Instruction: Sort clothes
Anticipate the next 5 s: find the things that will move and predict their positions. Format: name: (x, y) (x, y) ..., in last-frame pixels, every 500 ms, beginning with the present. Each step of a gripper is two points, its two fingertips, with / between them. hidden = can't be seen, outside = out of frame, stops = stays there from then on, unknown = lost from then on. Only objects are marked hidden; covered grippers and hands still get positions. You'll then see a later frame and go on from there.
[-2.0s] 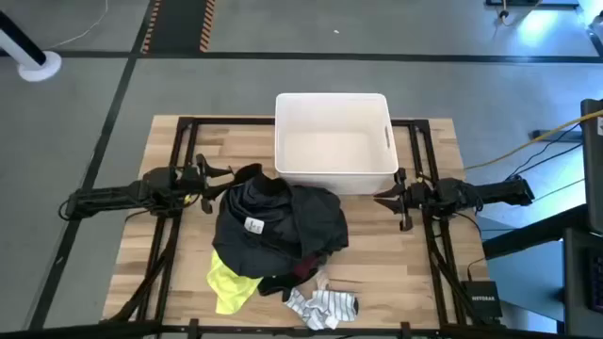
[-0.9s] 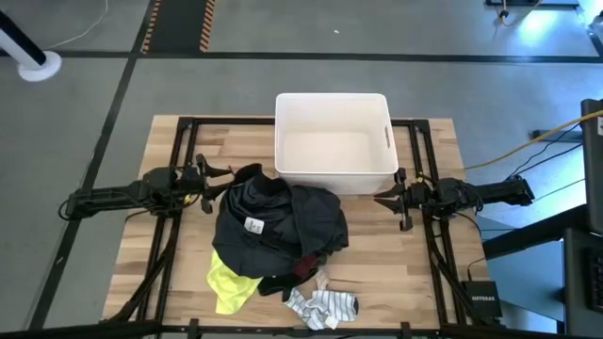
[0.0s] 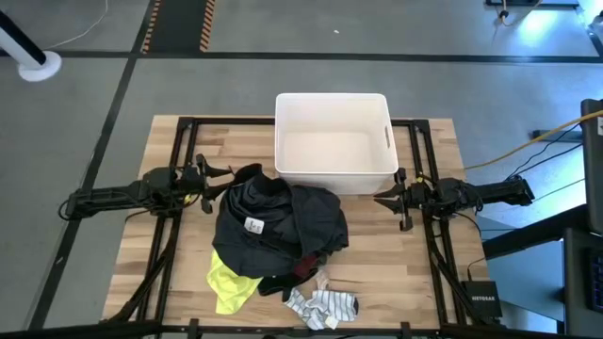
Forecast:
robot's left gripper: (232, 173)/(234, 184) (232, 173)/(234, 183) (232, 172)/(234, 182) (228, 167)/(229, 177) (209, 132)/(214, 146) (217, 85)/(227, 99) (237, 82)/(247, 95) (244, 83)/(254, 96) (241, 76)/(252, 88) (252, 98)/(260, 110) (254, 168)/(254, 181)

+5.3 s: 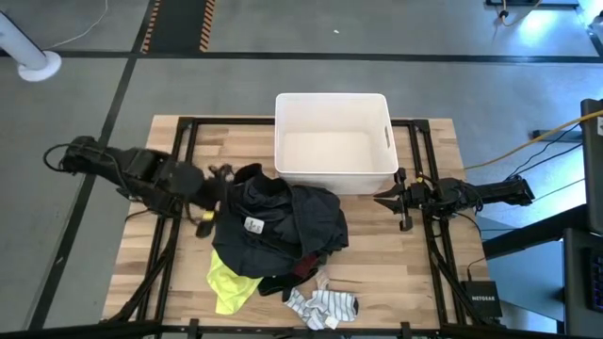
dark navy garment: (277, 223) (278, 222) (282, 220) (288, 216) stops
maroon garment: (288, 243) (288, 243) (291, 240) (296, 235) stops
robot's left gripper: (248, 207)/(244, 220) (258, 213)/(254, 225) (274, 204)/(272, 216) (279, 205)/(279, 207) (299, 201)/(299, 201) (292, 146)/(292, 146) (293, 147)/(293, 147) (275, 149)/(276, 157) (272, 149)/(275, 161) (264, 162)/(266, 174) (257, 183)/(259, 197)

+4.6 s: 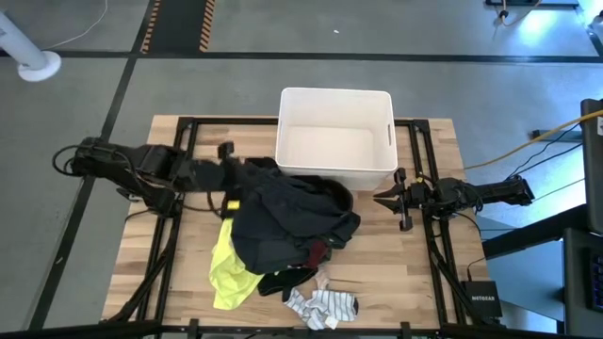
robot's left gripper: (258, 175)/(259, 186) (257, 179)/(260, 194) (276, 189)/(276, 207) (292, 200)/(291, 213) (303, 208)/(302, 209) (313, 217)/(313, 218) (308, 213)/(308, 213) stops
robot's right gripper: (374, 201)/(373, 197) (374, 201)/(373, 197) (374, 201)/(373, 197) (374, 201)/(373, 197) (374, 201)/(373, 197) (375, 202)/(375, 198) (381, 196)/(380, 193) (368, 195)/(367, 190) (348, 216)/(344, 199) (328, 237)/(322, 218) (303, 238)/(296, 217)

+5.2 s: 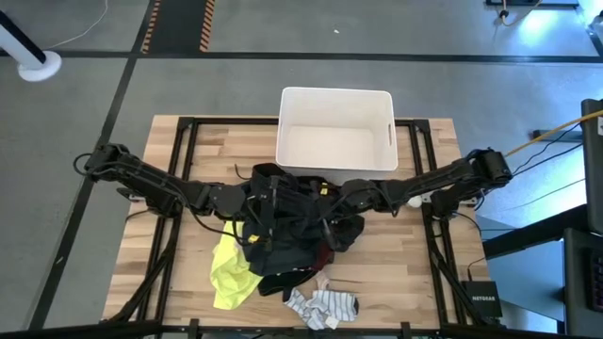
dark navy garment: (297, 218) (296, 217) (295, 217) (295, 217) (296, 217) (297, 217) (297, 212) (299, 195) (301, 177) (289, 149) (279, 105)
robot's left gripper: (304, 213)/(304, 215) (303, 206)/(303, 218) (285, 204)/(283, 223) (287, 211)/(285, 229) (281, 210)/(278, 230) (295, 222)/(292, 240) (296, 201)/(296, 215) (297, 210)/(297, 210) (300, 152)/(300, 152) (286, 80)/(286, 81) (280, 39)/(281, 40)
robot's right gripper: (296, 234)/(291, 215) (296, 231)/(293, 219) (297, 235)/(292, 213) (298, 236)/(292, 213) (298, 229)/(294, 207) (302, 218)/(301, 195) (301, 226)/(298, 204) (325, 223)/(324, 199) (342, 220)/(346, 196) (343, 218)/(348, 195) (342, 212)/(349, 190)

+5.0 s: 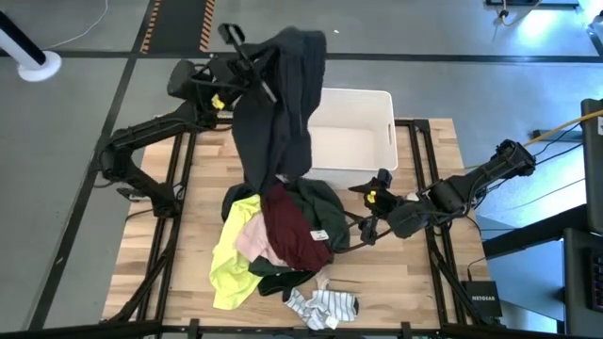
dark navy garment: (279, 105) (318, 94) (316, 125) (322, 140) stops
maroon garment: (293, 232) (293, 232) (293, 232) (293, 232) (293, 232) (293, 232) (294, 233) (294, 234) (296, 230) (298, 224) (295, 202)
pink garment: (264, 240) (264, 240) (264, 240) (264, 240) (264, 240) (266, 240) (271, 242) (272, 243) (275, 242) (282, 241) (280, 219)
robot's left gripper: (280, 39)/(281, 40) (317, 38)/(318, 40) (304, 81)/(306, 90) (266, 124)/(267, 139) (252, 183)/(252, 196) (264, 217)/(262, 230) (273, 226)/(268, 238) (278, 225)/(273, 237) (289, 239)/(282, 250) (292, 229)/(292, 230) (288, 200)/(288, 200)
robot's right gripper: (342, 212)/(349, 190) (344, 212)/(351, 189) (344, 215)/(352, 193) (341, 219)/(346, 197) (325, 233)/(328, 210) (316, 237)/(318, 215) (311, 243)/(314, 221) (309, 243)/(314, 221) (306, 245)/(311, 223) (307, 245)/(312, 223) (310, 249)/(316, 226)

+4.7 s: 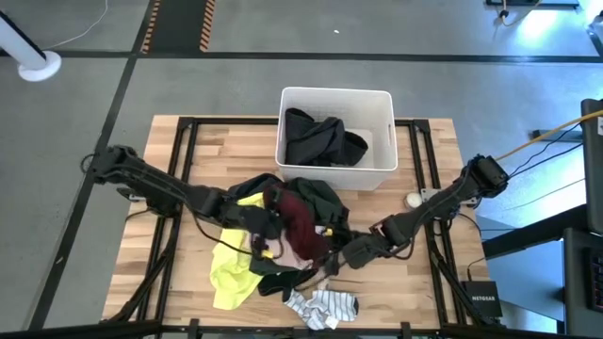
maroon garment: (299, 221) (293, 189) (285, 200) (280, 217) (281, 223) (279, 223) (276, 222) (277, 222) (278, 222) (283, 221) (289, 204)
pink garment: (285, 241) (277, 205) (271, 211) (267, 222) stops
robot's left gripper: (293, 221)/(293, 221) (287, 172)/(287, 172) (285, 153)/(285, 154) (270, 212)/(270, 213) (277, 225)/(277, 226) (276, 211)/(273, 224) (280, 234)/(271, 251) (290, 240)/(282, 256) (290, 226)/(286, 236) (290, 226)/(290, 227) (290, 195)/(290, 195)

